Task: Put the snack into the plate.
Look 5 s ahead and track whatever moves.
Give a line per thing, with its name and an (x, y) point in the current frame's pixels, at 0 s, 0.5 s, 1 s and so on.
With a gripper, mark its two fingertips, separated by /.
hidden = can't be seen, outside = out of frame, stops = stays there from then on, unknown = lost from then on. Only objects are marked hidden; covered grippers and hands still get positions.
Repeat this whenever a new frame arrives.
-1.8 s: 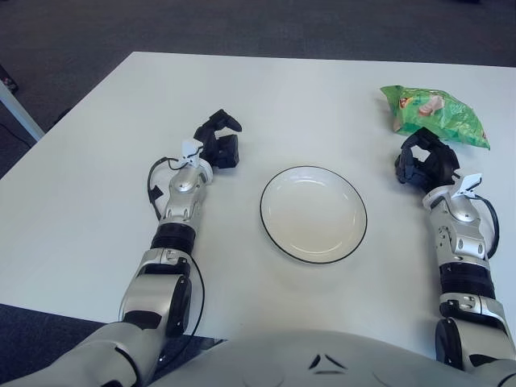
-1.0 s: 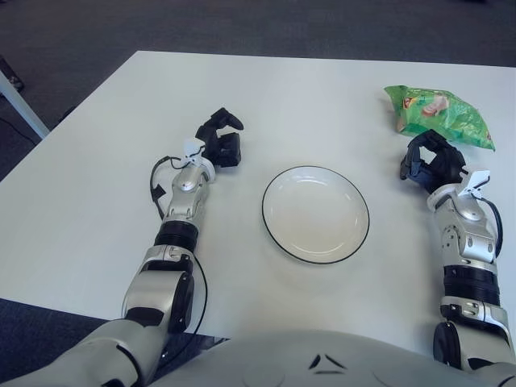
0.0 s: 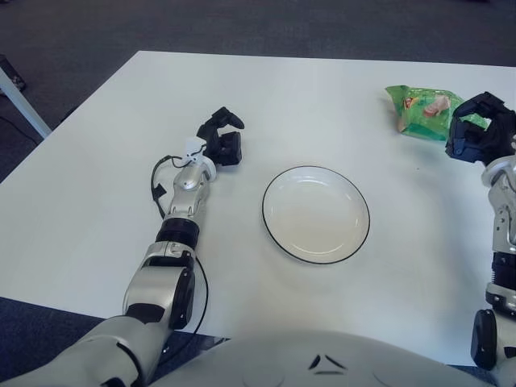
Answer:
green chips bag: (439, 114) (439, 114) (439, 114) (439, 114) (439, 114) (439, 115) (434, 115) (430, 116) (428, 119) (427, 122) (421, 129)
right gripper: (455, 122)/(454, 114) (450, 115)/(467, 97) (445, 124)/(453, 82) (457, 102)/(461, 50) (447, 96)/(452, 52) (437, 95)/(442, 58) (423, 112)/(430, 79) (409, 129)/(417, 99) (411, 134)/(416, 103) (413, 140)/(414, 107) (413, 147)/(410, 114)

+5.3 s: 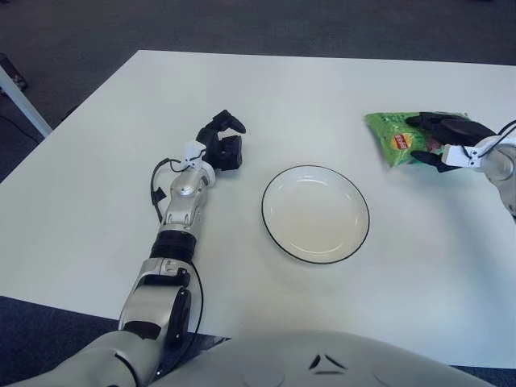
green chips bag: (414, 137) (412, 148) (412, 148) (412, 148) (412, 147) (406, 144) (402, 140) (403, 136) (405, 135) (397, 129) (382, 120)
right gripper: (411, 154)/(406, 121) (418, 161)/(409, 125) (417, 161)/(412, 120) (418, 161)/(416, 119) (420, 160)/(420, 120) (419, 165)/(406, 125) (414, 164)/(401, 119) (410, 156)/(410, 118) (417, 152)/(418, 116) (414, 150)/(412, 107) (403, 145)/(395, 95)

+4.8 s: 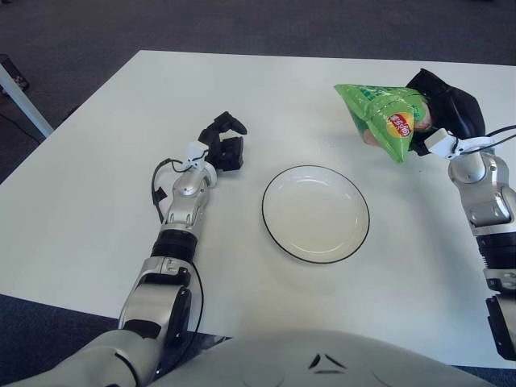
green chips bag: (389, 118) (372, 123) (356, 134) (345, 153) (333, 171) (326, 186) (327, 196) (325, 213) stops
right gripper: (408, 146)/(404, 94) (396, 144)/(382, 95) (386, 150)/(361, 103) (376, 165)/(341, 120) (366, 181)/(322, 138) (361, 193)/(310, 152) (363, 200)/(311, 161) (355, 215)/(305, 173) (368, 218)/(298, 170) (402, 208)/(315, 150) (425, 189)/(336, 123)

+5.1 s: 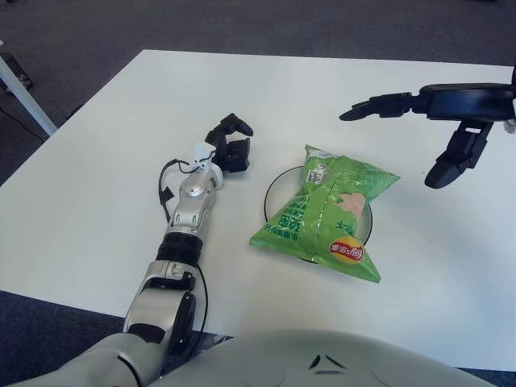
right gripper: (429, 185)/(339, 118) (434, 154)/(362, 95) (431, 143)/(383, 91) (415, 131)/(405, 99) (410, 131)/(414, 111) (411, 141)/(414, 125) (413, 150)/(414, 139) (409, 149)/(407, 143) (401, 151)/(398, 146) stops

